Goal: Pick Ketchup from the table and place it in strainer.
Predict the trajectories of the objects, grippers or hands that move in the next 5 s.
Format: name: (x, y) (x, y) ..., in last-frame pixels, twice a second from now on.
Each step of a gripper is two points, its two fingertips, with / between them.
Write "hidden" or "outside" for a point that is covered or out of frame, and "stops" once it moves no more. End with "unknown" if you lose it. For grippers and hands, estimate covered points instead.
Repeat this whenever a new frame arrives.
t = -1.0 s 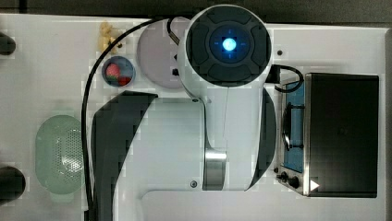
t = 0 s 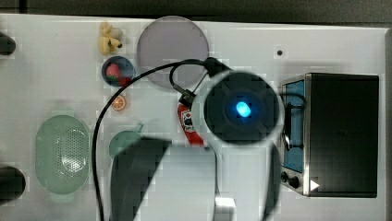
red ketchup bottle: (190, 125) hidden hidden hidden (190, 124) (190, 123) (189, 120) (151, 127) (103, 135) (69, 144) (71, 145)
gripper: (229, 129)/(195, 107) (213, 130)/(183, 128) (209, 119)/(181, 124) (206, 120)/(181, 125) (202, 132)/(181, 136) (202, 127)/(185, 130) (205, 128)/(186, 132) (178, 124)/(154, 129) (112, 142)/(89, 145) (77, 155)/(53, 156) (75, 157)/(53, 155)

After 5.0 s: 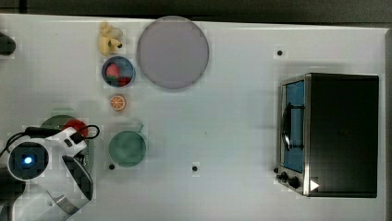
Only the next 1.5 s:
gripper: (75, 157)/(52, 155) (82, 153)/(52, 150) (95, 145)/(63, 138) (113, 129)/(77, 110)

